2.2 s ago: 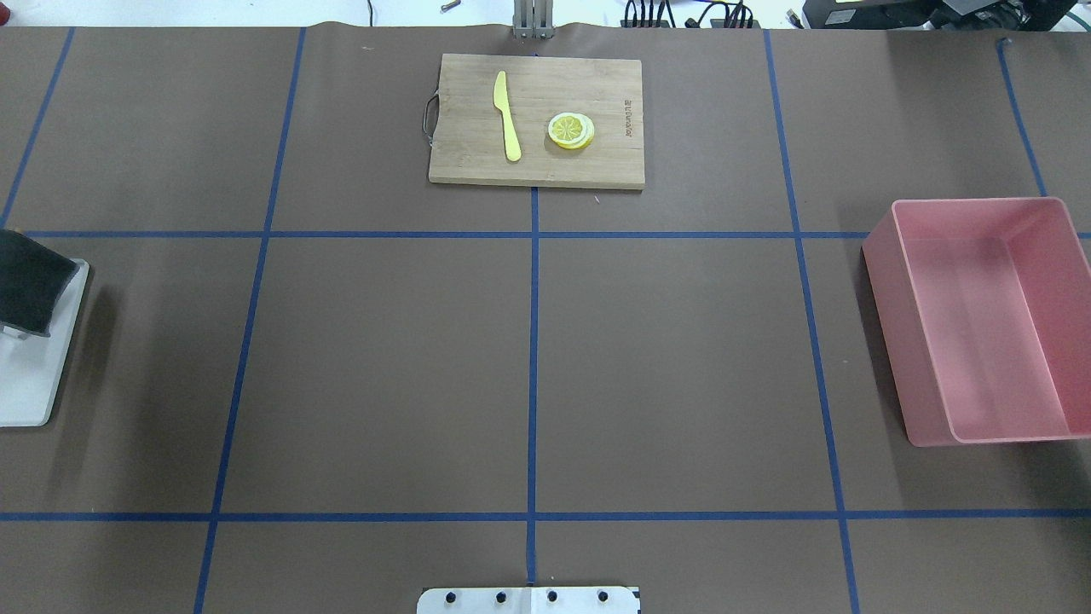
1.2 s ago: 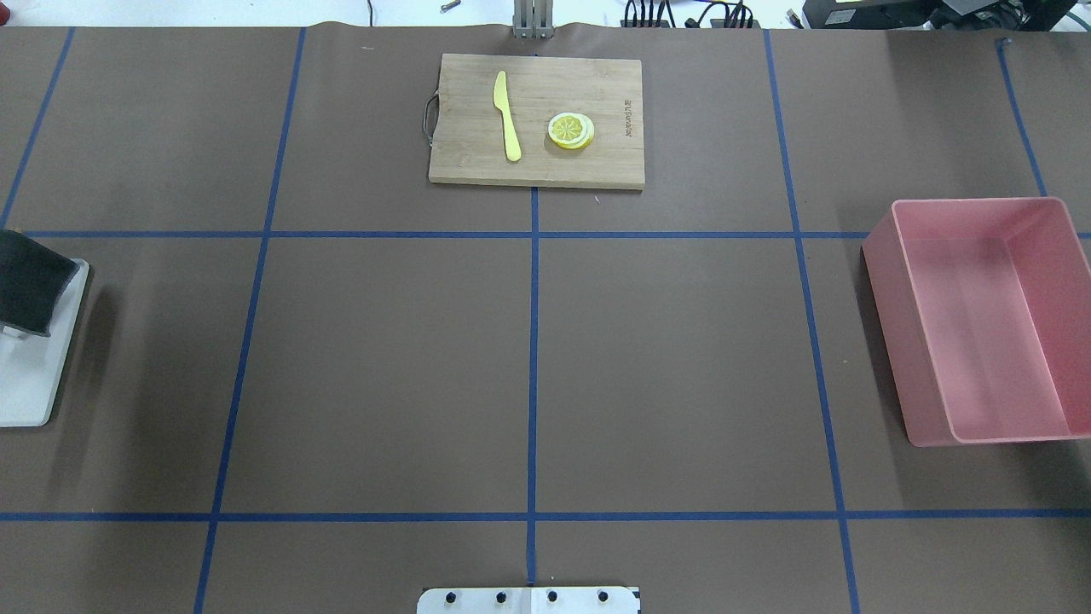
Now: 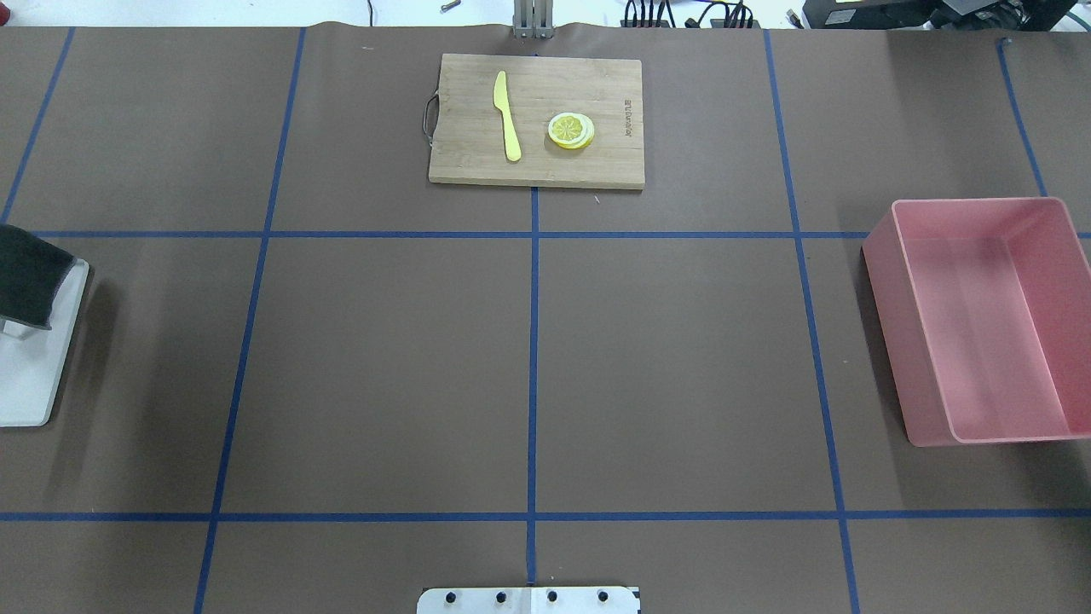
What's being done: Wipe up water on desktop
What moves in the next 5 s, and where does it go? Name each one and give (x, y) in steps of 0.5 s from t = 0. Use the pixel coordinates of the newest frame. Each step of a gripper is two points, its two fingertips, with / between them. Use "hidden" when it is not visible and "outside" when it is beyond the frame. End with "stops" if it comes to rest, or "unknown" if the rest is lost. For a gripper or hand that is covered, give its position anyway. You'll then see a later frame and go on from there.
dark grey cloth: (26, 275) (26, 255) (34, 225) (111, 184) (198, 178) (303, 173) (381, 174) (449, 170) (517, 171) (573, 221) (591, 248)
robot's left gripper: outside outside outside (58, 133)/(60, 132) (164, 135)/(165, 134) (268, 130)/(269, 129) (365, 131)/(367, 129) (462, 132)/(463, 130) (508, 130)/(509, 128) (548, 181)/(549, 178) (571, 207)/(573, 205)
robot's right gripper: outside outside outside outside (1016, 199)/(1077, 194) (855, 180)/(921, 177) (706, 218)/(772, 199) (629, 253)/(695, 227) (606, 276)/(672, 248) (598, 280)/(664, 250) (590, 278)/(656, 248)

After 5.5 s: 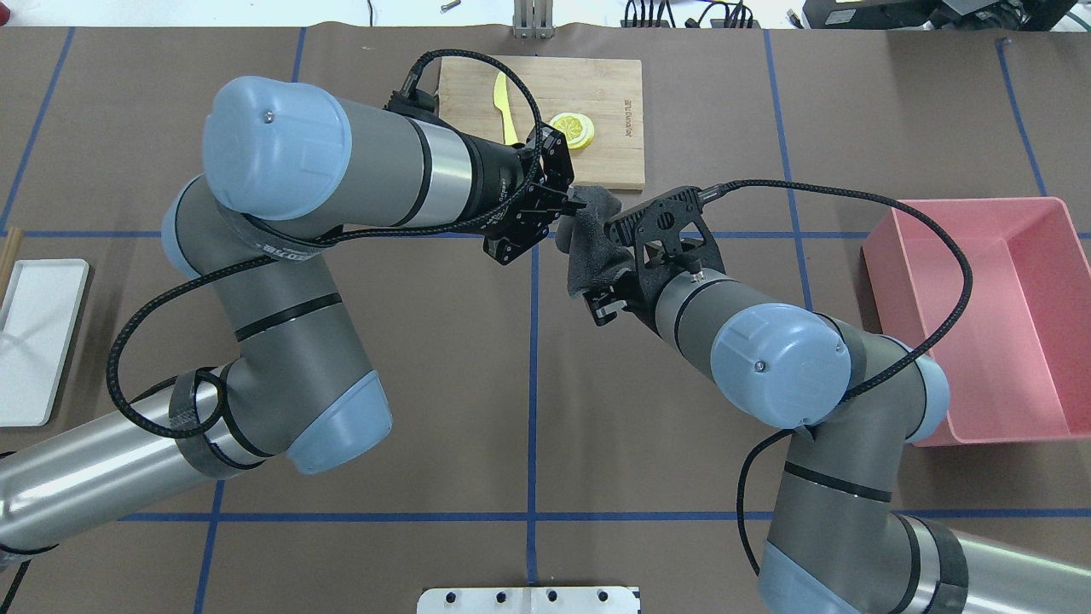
dark grey cloth: (595, 242) (594, 241) (593, 240) (592, 239) (599, 272) (606, 268) (618, 265) (629, 263) (664, 258) (710, 257) (764, 298)
robot's left gripper: (576, 206)/(577, 204) (575, 206)/(576, 204) (572, 206)/(573, 204) (554, 196)/(556, 192) (471, 200)/(510, 145) (361, 181)/(416, 138) (222, 155)/(287, 150) (26, 90)/(98, 117) outside outside outside
robot's right gripper: (597, 273)/(641, 253) (606, 269)/(628, 258) (618, 263)/(620, 262) (623, 260)/(625, 259) (624, 256)/(626, 255) (633, 246)/(635, 245) (648, 241)/(650, 240) (662, 241)/(664, 240) (696, 233)/(698, 232) (736, 230)/(738, 229) (805, 280)/(807, 279)

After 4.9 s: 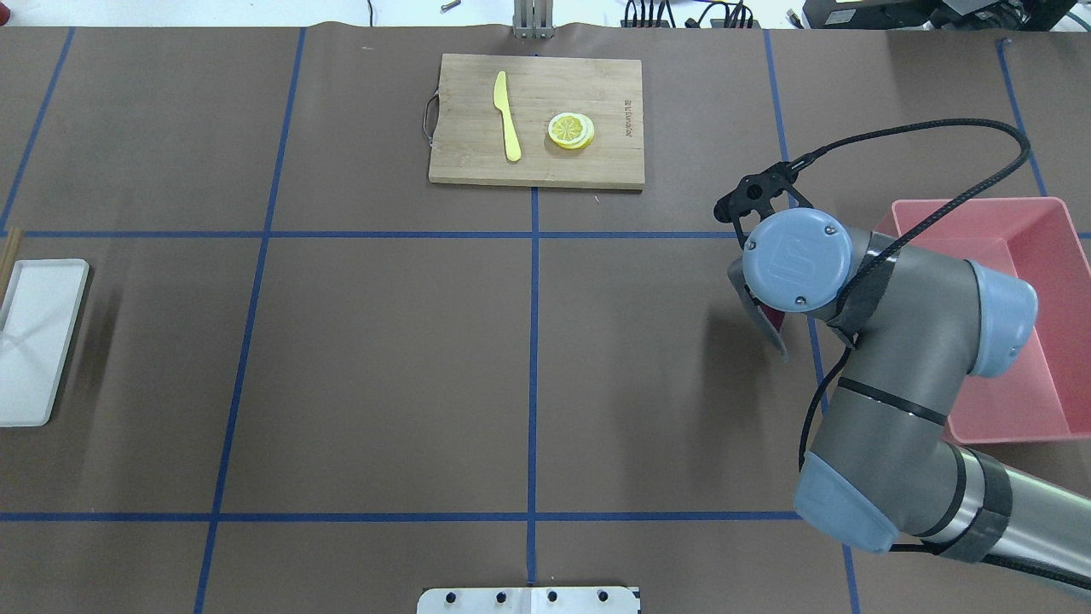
dark grey cloth: (767, 292) (732, 326) (638, 331) (610, 335) (688, 342) (730, 336) (670, 329) (561, 321) (546, 324) (624, 319) (712, 313)
robot's right gripper: (799, 271)/(801, 270) (792, 316)/(793, 314) (669, 322)/(670, 321) (614, 331)/(615, 331) (759, 337)/(761, 336) (817, 317)/(818, 316) (707, 320)/(709, 319) (565, 309)/(567, 309) (591, 333)/(593, 333) (734, 342)/(736, 341) (805, 330)/(806, 329)

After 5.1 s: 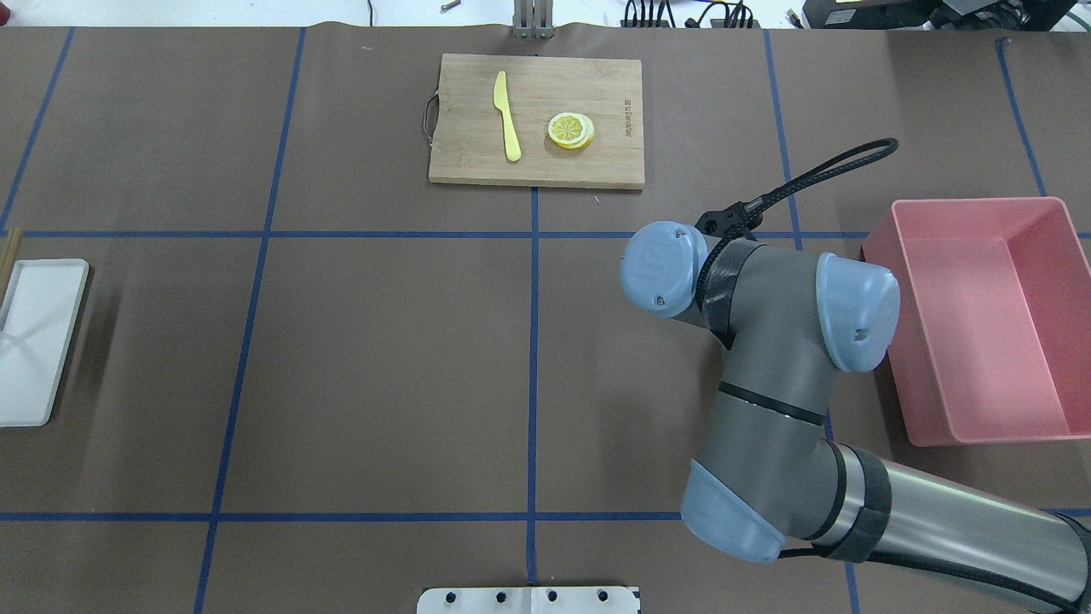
dark grey cloth: (723, 312) (742, 300) (784, 245) (869, 242) (995, 252) (1013, 272) (956, 301) stops
robot's right gripper: (804, 327)/(806, 327) (794, 290)/(796, 289) (851, 243)/(854, 243) (977, 229)/(979, 228) (1068, 242)/(1071, 240) (1071, 260)/(1073, 259) (1057, 267)/outside outside outside outside outside

